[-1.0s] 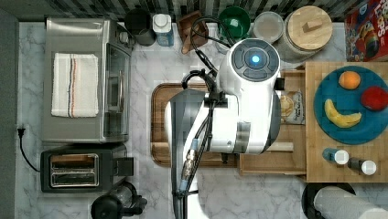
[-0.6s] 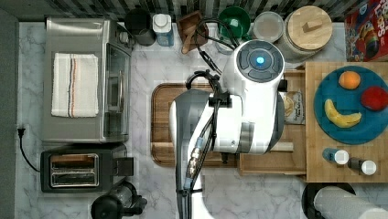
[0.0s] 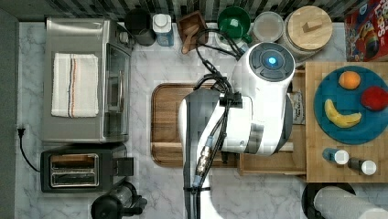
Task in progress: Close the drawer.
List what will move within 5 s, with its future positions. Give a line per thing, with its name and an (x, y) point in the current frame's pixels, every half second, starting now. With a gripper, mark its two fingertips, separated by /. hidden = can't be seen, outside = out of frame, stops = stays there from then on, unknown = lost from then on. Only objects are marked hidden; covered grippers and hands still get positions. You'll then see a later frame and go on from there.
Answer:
wooden drawer with black handle: (273, 122) (273, 122) (273, 122) (273, 122) (273, 122) (273, 122) (273, 122) (280, 122) (293, 122) (308, 122) (319, 122)
bag of potato chips: (278, 108) (278, 108) (278, 108) (278, 108) (278, 108) (278, 108) (278, 108) (286, 108) (299, 108) (312, 108) hidden
cream-colored rectangular stick: (276, 146) (276, 146) (276, 146) (276, 146) (276, 146) (276, 146) (276, 146) (283, 146) (295, 146) (307, 146) hidden
gripper: (237, 113)/(224, 102) (236, 108)/(207, 97) (206, 107)/(194, 107) (202, 107)/(197, 107) (203, 102)/(198, 103) (205, 112)/(201, 113) (214, 108)/(209, 109) (231, 109)/(226, 109) (244, 110)/(239, 111) (262, 109)/(257, 111) (287, 106)/(282, 107)

